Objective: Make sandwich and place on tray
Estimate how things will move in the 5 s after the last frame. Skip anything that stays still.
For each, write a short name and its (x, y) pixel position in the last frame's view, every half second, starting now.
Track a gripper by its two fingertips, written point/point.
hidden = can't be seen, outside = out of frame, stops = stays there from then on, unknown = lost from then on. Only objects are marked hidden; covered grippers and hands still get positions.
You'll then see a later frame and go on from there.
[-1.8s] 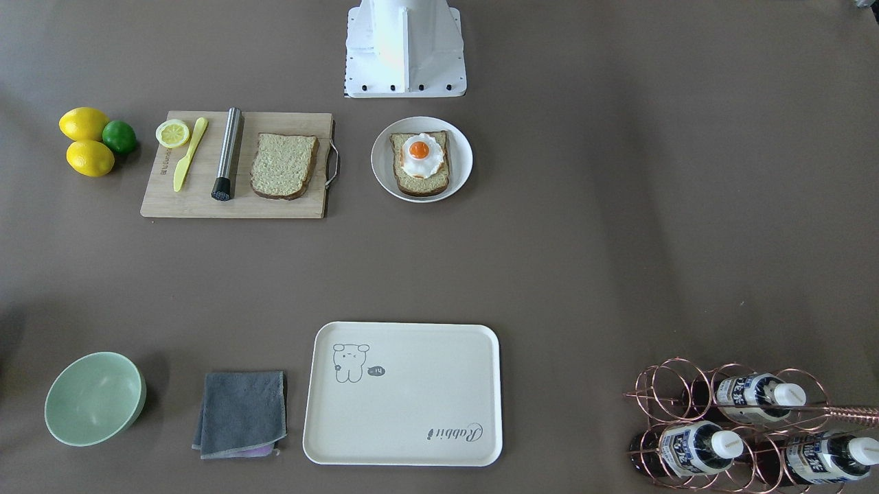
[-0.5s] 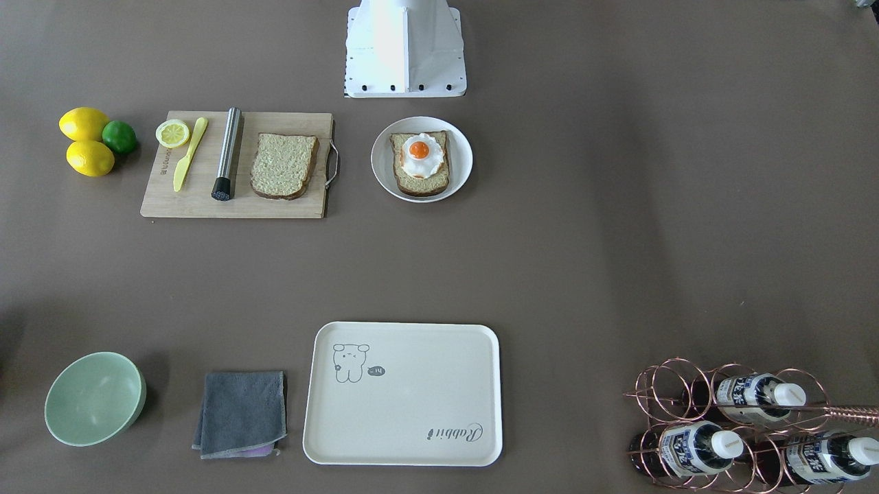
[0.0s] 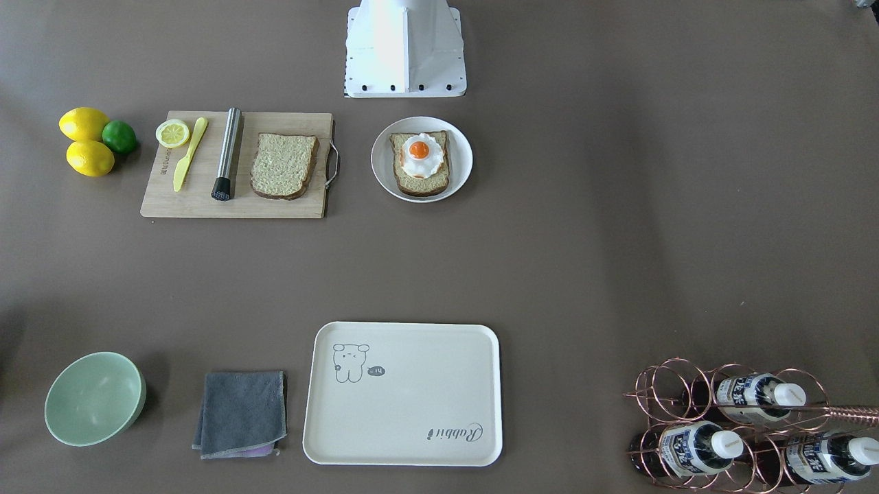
robot's left gripper: outside outside outside outside/(844, 169) (806, 187)/(760, 165) (685, 194)/(643, 177) (617, 200)/(576, 183) (613, 200)/(572, 184) stops
robot's right gripper: outside outside outside outside outside (116, 197)/(65, 202) (210, 191)/(165, 195) (259, 177)/(217, 179) (280, 158)/(241, 161) (283, 155)/(244, 158) (280, 150)/(243, 154)

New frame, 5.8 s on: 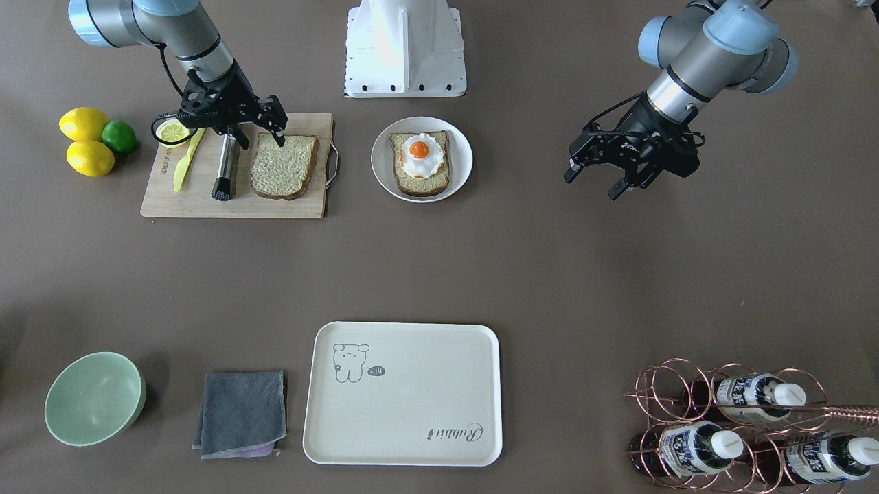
plain bread slice: (283, 165) (283, 165) (283, 165) (285, 166) (288, 167) (291, 169) (331, 152) (377, 133) (413, 129) (426, 135) (424, 148)
robot's right gripper: (282, 145)/(249, 148) (280, 146)/(250, 148) (281, 146)/(252, 148) (279, 147)/(263, 149) (278, 145)/(271, 145) (273, 141)/(270, 141) (292, 120)/(290, 121) (357, 104)/(355, 104) (400, 100)/(398, 101) (405, 116)/(404, 117) (402, 126)/(400, 127)

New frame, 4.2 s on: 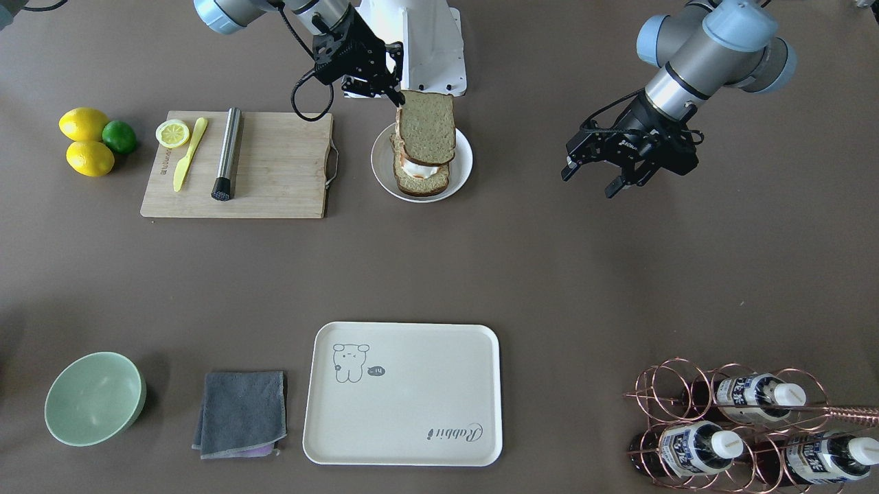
plain bread slice: (427, 128) (425, 140) (423, 151) stops
robot's left gripper: (602, 198)/(561, 181) (603, 198)/(562, 181) (603, 198)/(562, 182) (602, 198)/(561, 182) (602, 198)/(561, 182) (602, 198)/(561, 182) (600, 197)/(559, 180) (594, 195)/(554, 178) (573, 190)/(533, 173) (565, 188)/(525, 171) (561, 187)/(522, 171)
robot's right gripper: (403, 103)/(401, 104) (405, 122)/(403, 123) (399, 128)/(398, 129) (397, 128)/(395, 129) (397, 129)/(395, 130) (406, 122)/(387, 134) (396, 122)/(358, 144) (305, 175)/(260, 185) (134, 204)/(79, 212) outside outside

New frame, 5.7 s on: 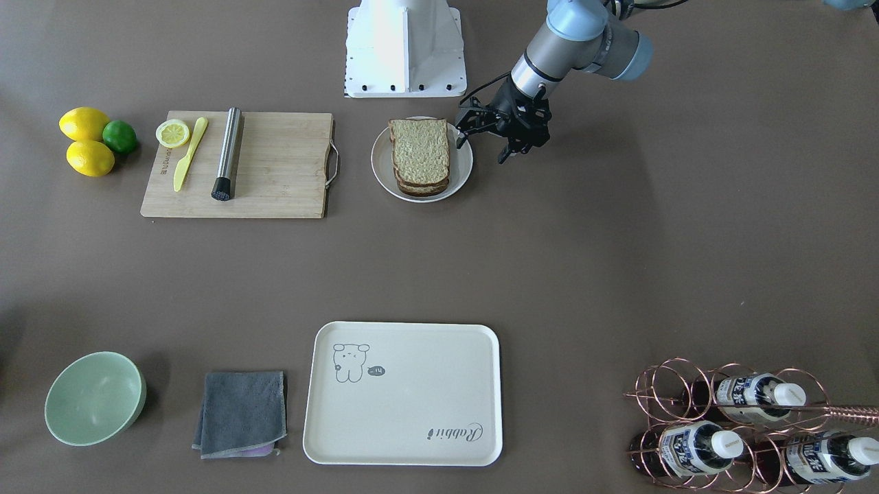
plain bread slice: (420, 152) (420, 152) (420, 152) (420, 152) (420, 152) (419, 149) (417, 145) (415, 141) (417, 167) (416, 212) (406, 270)
round white plate: (422, 159) (422, 159) (422, 159) (422, 159) (422, 159) (421, 159) (420, 158) (419, 157) (422, 184) (422, 229) (415, 287)
bread slice with egg topping: (420, 163) (420, 163) (420, 163) (420, 163) (420, 163) (419, 163) (418, 162) (417, 161) (419, 189) (419, 235) (411, 292)
robot's left gripper: (495, 166)/(456, 151) (479, 162)/(441, 148) (492, 169)/(458, 158) (483, 165)/(452, 155) (472, 162)/(455, 156) (472, 163)/(457, 158) (468, 164)/(458, 160) (462, 163)/(461, 163) (469, 179)/(468, 179) (474, 236)/(473, 235) (478, 293)/(477, 293)

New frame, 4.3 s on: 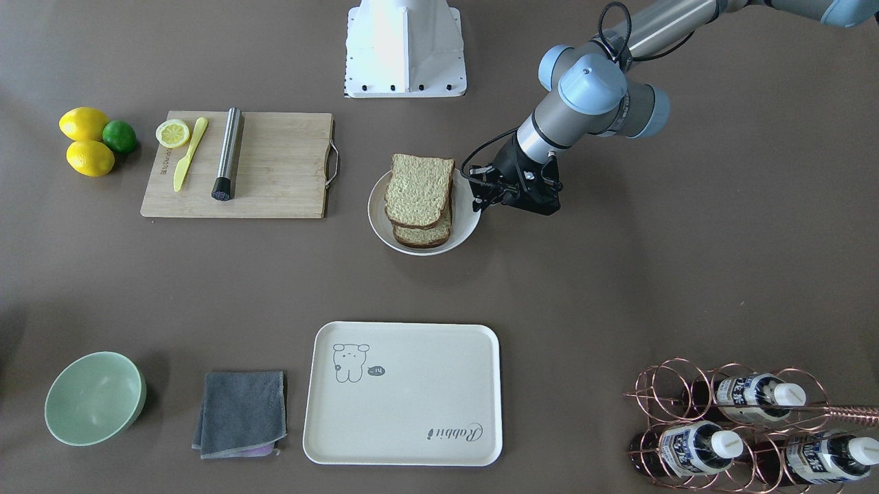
plain bread slice: (419, 191) (410, 249) (401, 308) (395, 354) (400, 374) (402, 386) stops
round white plate: (424, 209) (417, 266) (410, 323) (406, 369) (411, 387) (413, 398) stops
bread slice with egg topping: (422, 214) (414, 271) (406, 329) (402, 375) (407, 393) (409, 403) stops
robot's left gripper: (473, 212)/(472, 211) (479, 274)/(478, 274) (470, 322)/(469, 322) (463, 364)/(462, 364) (474, 381)/(472, 381) (482, 387)/(463, 390) (531, 358)/(479, 362) (623, 238)/(572, 232) (813, 210)/(757, 198) outside outside

